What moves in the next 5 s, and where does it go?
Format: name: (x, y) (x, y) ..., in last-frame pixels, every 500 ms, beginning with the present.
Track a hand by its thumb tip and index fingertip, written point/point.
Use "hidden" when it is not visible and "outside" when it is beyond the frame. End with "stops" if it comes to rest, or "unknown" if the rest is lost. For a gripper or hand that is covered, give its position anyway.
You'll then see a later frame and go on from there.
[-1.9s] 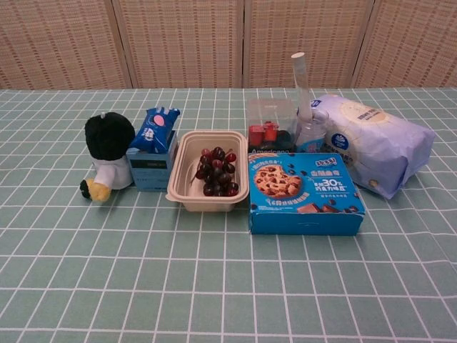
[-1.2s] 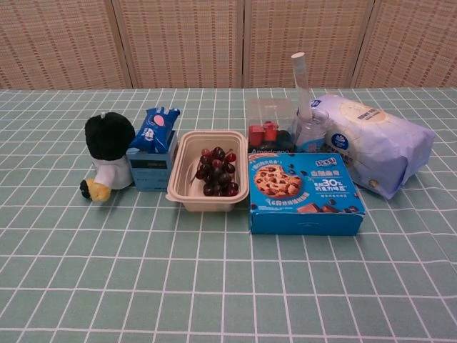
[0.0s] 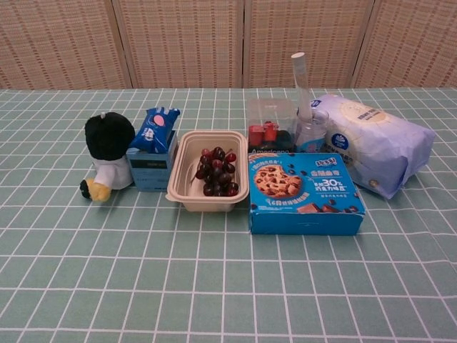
clear test tube with white stopper: (304, 104) (304, 104) (304, 104) (304, 104) (304, 104) (303, 104) (309, 105) (315, 102) (318, 88) (322, 68) (322, 59)
right robot hand: outside (378, 76)/(370, 49) (335, 89)/(329, 64) (310, 95)/(306, 73) (298, 101)/(294, 81) (287, 101)/(286, 89) (291, 96)/(297, 88) (297, 89)/(306, 83) (299, 75)/(310, 69) (301, 42)/(317, 35) (305, 17)/(324, 10)

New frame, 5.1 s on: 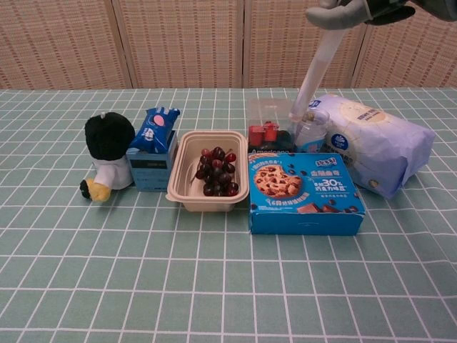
clear test tube with white stopper: (322, 57) (312, 71) (315, 78) (308, 78) (320, 86) (306, 78) (316, 85) (320, 86) (327, 83) (320, 49) (340, 31)
right robot hand: (306, 13)/(326, 5) (292, 38)/(312, 31) (291, 58)/(310, 52) (289, 51)/(308, 44) (294, 71)/(313, 65) (283, 54)/(303, 49) (291, 69)/(310, 64) (296, 68)/(314, 63) (302, 67)/(321, 61) (306, 13)/(326, 7) (329, 0)/(348, 0)

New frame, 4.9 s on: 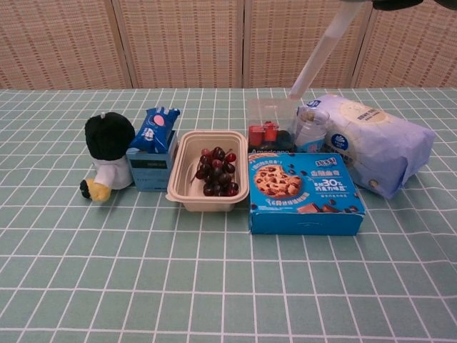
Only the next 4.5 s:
clear test tube with white stopper: (336, 30) (349, 38) (343, 59) (337, 77) (331, 93) (325, 106) (322, 112) stops
right robot hand: (326, 0)/(345, 0) (339, 3)/(357, 2) (335, 20)/(353, 14) (326, 48)/(342, 42) (319, 70)/(333, 65) (313, 89)/(319, 71) (320, 98)/(313, 52) (338, 89)/(328, 31) outside outside

